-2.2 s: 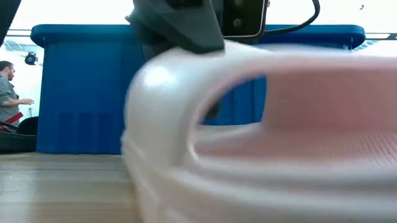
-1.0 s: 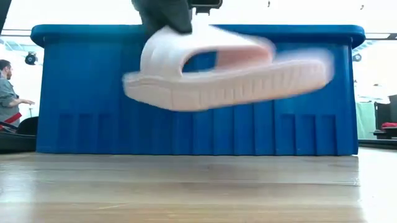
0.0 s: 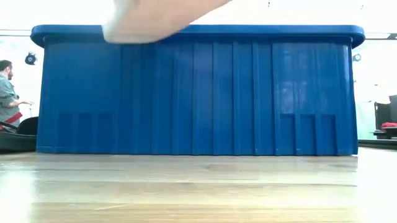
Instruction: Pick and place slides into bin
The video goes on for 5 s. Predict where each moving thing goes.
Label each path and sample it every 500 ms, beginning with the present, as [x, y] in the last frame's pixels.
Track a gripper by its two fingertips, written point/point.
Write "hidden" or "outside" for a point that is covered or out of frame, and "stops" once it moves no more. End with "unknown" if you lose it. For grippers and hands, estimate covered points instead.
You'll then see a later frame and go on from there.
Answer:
pale pink slide sandal: [161, 11] [188, 6] [196, 3] [193, 2] [189, 1] hidden hidden hidden hidden hidden [222, 4]

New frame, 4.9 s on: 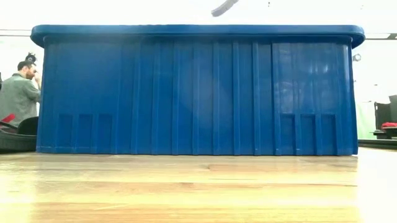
pale pink slide sandal: [225, 4] hidden hidden [217, 2] [220, 2] [218, 3] [215, 4] [209, 8] hidden hidden hidden
left gripper: outside outside outside outside outside outside outside outside outside [183, 53]/[177, 55] [199, 69]/[192, 71]

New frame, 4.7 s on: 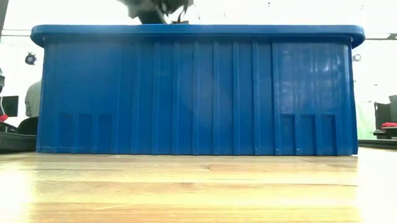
left gripper: [183, 53]/[177, 55] [210, 81]/[202, 82] [214, 102]/[207, 103] [214, 114]/[207, 115] [216, 114]/[202, 115] [218, 103]/[199, 107] [216, 85]/[196, 92] [211, 60]/[189, 69] [184, 29]/[174, 25] outside outside

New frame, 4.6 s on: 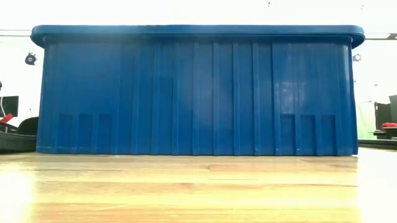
left gripper: outside outside outside [60, 25]/[49, 35] [57, 17]/[34, 46] [63, 10]/[41, 31] [65, 14]/[46, 5] outside outside outside outside

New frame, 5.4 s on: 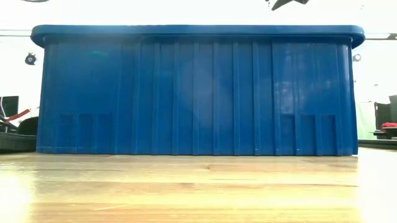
left gripper: outside outside outside [198, 10]/[194, 9] [184, 28]/[178, 27] [171, 45]/[162, 46] [163, 62]/[153, 63] [165, 77]/[154, 79] [167, 93]/[156, 94] [165, 102]/[154, 103] [160, 107]/[150, 108]

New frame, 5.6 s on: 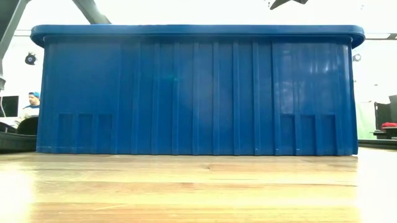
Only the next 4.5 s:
left gripper: [155, 113]/[146, 113] [157, 112]/[146, 113] [163, 108]/[147, 110] [170, 94]/[151, 100] [173, 47]/[155, 58] [135, 16]/[115, 28] [84, 9]/[64, 17] [81, 28]/[76, 27] [73, 28]/[57, 20] [57, 33]/[45, 20]
right gripper: [270, 9]/[265, 0] [270, 9]/[265, 0] [270, 9]/[265, 0] [270, 9]/[265, 0] [270, 9]/[265, 0] [271, 10]/[265, 0] [271, 10]/[265, 1] [272, 11]/[265, 1] [272, 15]/[264, 6] [275, 24]/[265, 19]

